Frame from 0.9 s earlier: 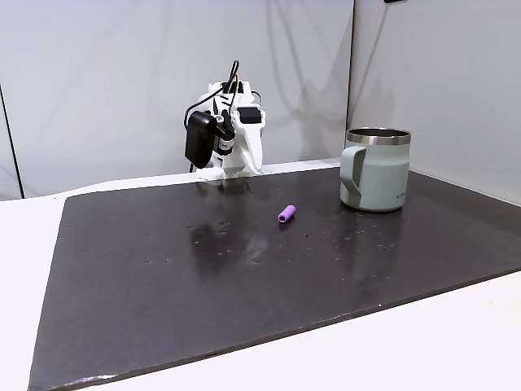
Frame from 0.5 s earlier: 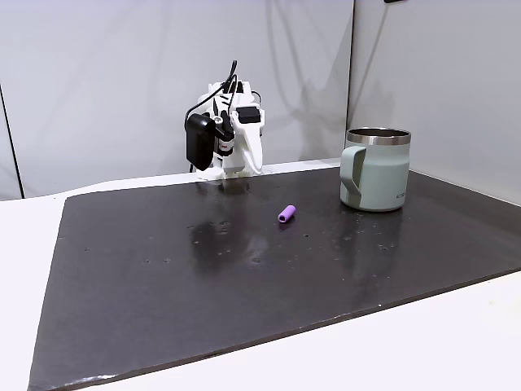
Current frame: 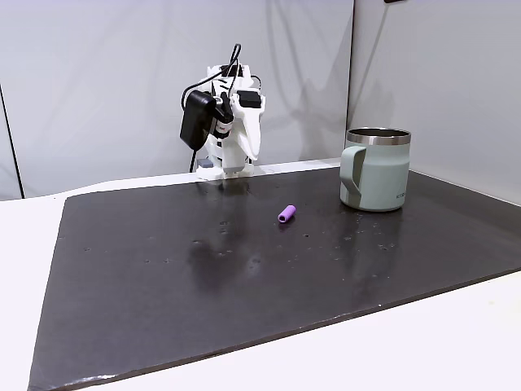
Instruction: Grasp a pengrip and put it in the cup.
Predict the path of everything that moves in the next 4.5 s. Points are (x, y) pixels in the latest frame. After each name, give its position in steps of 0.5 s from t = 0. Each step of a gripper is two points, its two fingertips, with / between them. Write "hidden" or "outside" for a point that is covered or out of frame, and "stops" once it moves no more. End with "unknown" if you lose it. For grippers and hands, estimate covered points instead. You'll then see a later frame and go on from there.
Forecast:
purple pen grip: (287, 213) (287, 213) (287, 213) (287, 213) (287, 214) (285, 213) (302, 162) (346, 111) (368, 103) hidden
white robot gripper: (253, 160)/(256, 156) (258, 153)/(265, 147) (263, 186)/(281, 182) (270, 211)/(296, 209) (278, 219)/(298, 218) (280, 218)/(289, 216) (298, 168)/(305, 165) (342, 116)/(350, 113) (364, 106)/(375, 101) (367, 102)/(392, 91)

